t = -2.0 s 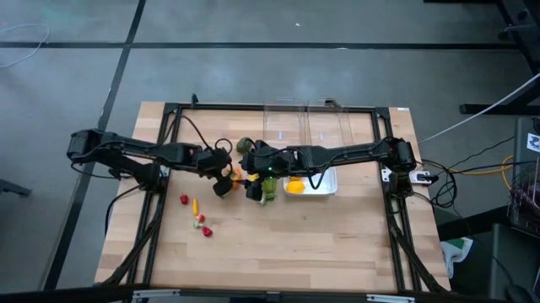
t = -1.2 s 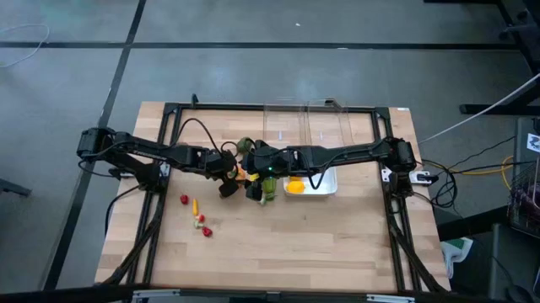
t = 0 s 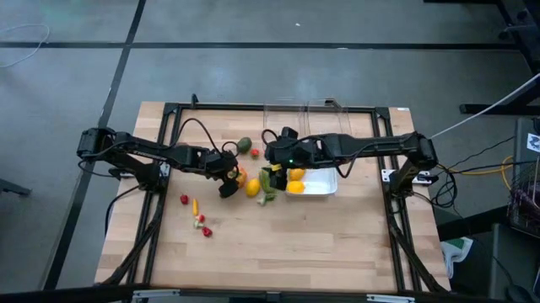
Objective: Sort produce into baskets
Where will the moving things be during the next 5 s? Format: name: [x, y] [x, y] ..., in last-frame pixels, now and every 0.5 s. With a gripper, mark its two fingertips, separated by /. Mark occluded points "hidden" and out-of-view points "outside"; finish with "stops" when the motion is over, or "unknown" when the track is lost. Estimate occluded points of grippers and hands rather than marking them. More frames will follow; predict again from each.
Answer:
orange bell pepper: [237, 176] [237, 176] [237, 176] [239, 173] [257, 162] [282, 162] [309, 170] [318, 178] stops
robot's left gripper: [231, 170]/[238, 183] [231, 170]/[238, 183] [231, 170]/[238, 183] [232, 168]/[239, 181] [248, 156]/[255, 169] [276, 152]/[283, 165] [309, 164]/[316, 179] [312, 172]/[319, 186] stops
robot's right gripper: [264, 168]/[268, 150] [280, 165]/[286, 148] [299, 164]/[304, 148] [317, 163]/[322, 147] [317, 169]/[323, 154] [317, 167]/[322, 150] [329, 155]/[335, 138] stops

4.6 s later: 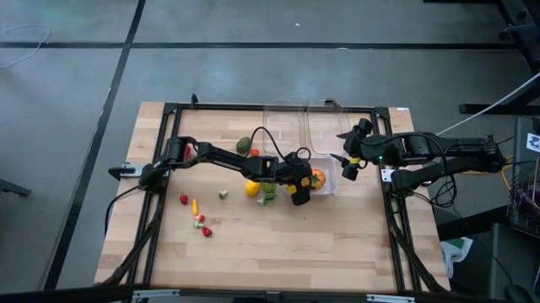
robot's left gripper: [310, 171]/[314, 188] [310, 171]/[314, 188] [309, 169]/[315, 187] [310, 156]/[318, 174] [264, 133]/[270, 153] [195, 122]/[207, 138] [174, 126]/[189, 139] [172, 140]/[185, 152] [175, 144]/[189, 155] stops

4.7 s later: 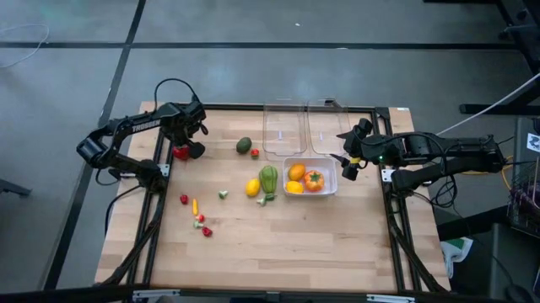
red tomato: [181, 151] [181, 151] [182, 152] [189, 157] [209, 162] [245, 163] [277, 158] [296, 170] [298, 174] [295, 174] [293, 175]
robot's left gripper: [178, 144]/[191, 155] [178, 145]/[191, 154] [179, 145]/[190, 154] [187, 153]/[198, 160] [206, 158]/[217, 163] [244, 158]/[252, 164] [276, 149]/[280, 158] [297, 162]/[302, 176] [295, 167]/[299, 182] stops

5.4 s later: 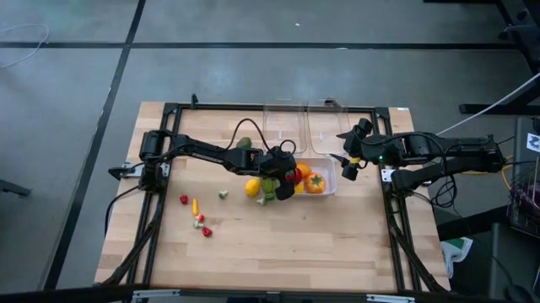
yellow lemon: [252, 187] [252, 187] [252, 187] [253, 186] [253, 185] [253, 184] [255, 181] [257, 177] [282, 167] [303, 169] [310, 170]
robot's left gripper: [292, 166]/[298, 184] [295, 163]/[300, 182] [277, 160]/[281, 182] [247, 171]/[252, 191] [247, 176]/[254, 194] [246, 173]/[254, 190] [247, 175]/[253, 187] [251, 172]/[255, 183] [282, 164]/[286, 176] [308, 166]/[311, 178] [310, 170]/[314, 181]

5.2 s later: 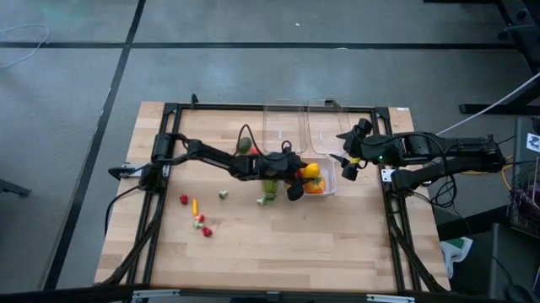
yellow lemon: [310, 170] [310, 168] [320, 167] stops
robot's left gripper: [310, 167]/[313, 179] [309, 165]/[312, 177] [308, 164]/[312, 178] [306, 148]/[311, 162] [285, 137]/[289, 154] [256, 152]/[264, 164] [252, 180]/[253, 195] [257, 194]/[257, 205] [260, 197]/[261, 204] [261, 200]/[261, 201] [265, 199]/[265, 200]

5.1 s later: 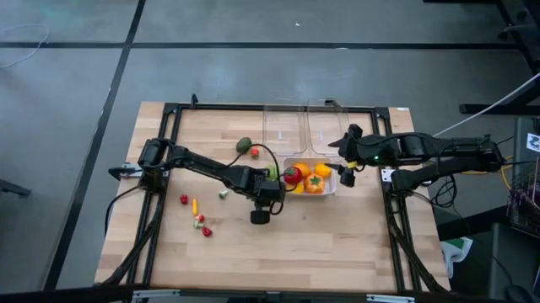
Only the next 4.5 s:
robot's left gripper: [269, 199]/[269, 200] [293, 186]/[293, 187] [307, 178]/[307, 179] [311, 177]/[311, 179] [309, 177]/[309, 179] [309, 177]/[309, 179] [309, 174]/[309, 181] [303, 170]/[302, 180] [300, 164]/[301, 175] [301, 170]/[301, 180]
robot's right gripper: [325, 164]/[328, 147] [312, 180]/[312, 162] [308, 184]/[308, 166] [308, 184]/[308, 167] [310, 182]/[310, 171] [310, 180]/[309, 172] [309, 179]/[309, 171] [316, 157]/[318, 150] [330, 136]/[333, 130] [333, 126]/[336, 121]

